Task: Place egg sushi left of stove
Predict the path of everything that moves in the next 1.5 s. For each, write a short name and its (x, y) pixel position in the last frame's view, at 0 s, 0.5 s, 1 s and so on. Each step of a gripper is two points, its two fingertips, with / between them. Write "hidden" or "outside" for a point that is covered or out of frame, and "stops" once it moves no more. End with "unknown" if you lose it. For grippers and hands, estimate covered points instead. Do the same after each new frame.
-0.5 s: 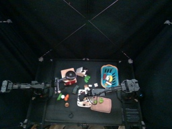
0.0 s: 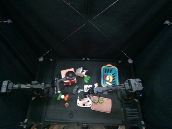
robot's right gripper: (85, 97)/(84, 93) (76, 100)/(75, 96) (74, 101)/(73, 97) (74, 102)/(72, 97)

